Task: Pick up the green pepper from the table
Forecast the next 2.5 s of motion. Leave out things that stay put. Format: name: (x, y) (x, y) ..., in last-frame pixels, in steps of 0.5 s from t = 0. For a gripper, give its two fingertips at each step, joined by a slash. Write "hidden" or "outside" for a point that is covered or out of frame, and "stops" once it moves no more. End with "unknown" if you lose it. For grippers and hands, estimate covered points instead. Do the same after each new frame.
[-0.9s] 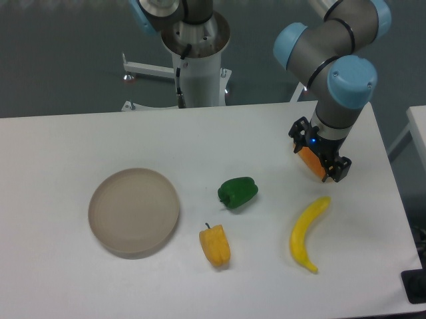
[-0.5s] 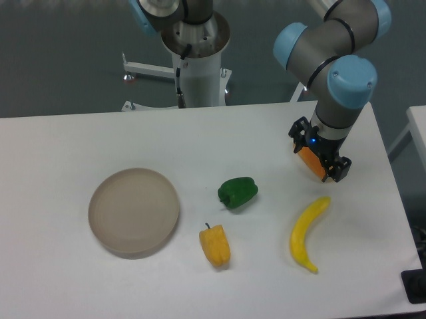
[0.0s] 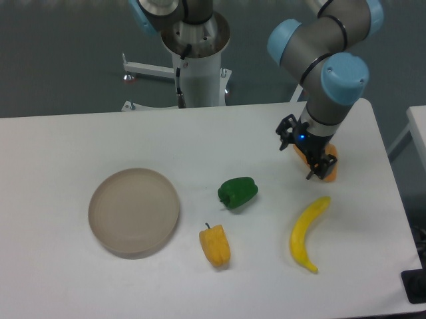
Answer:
green pepper: (238, 192) (238, 192) (240, 191) (251, 184) (269, 177) (294, 170)
gripper: (311, 176)/(286, 150) (273, 184)/(250, 158) (250, 199)/(228, 174) (236, 192)/(236, 191) (280, 176)/(280, 176) (299, 169)/(299, 169)

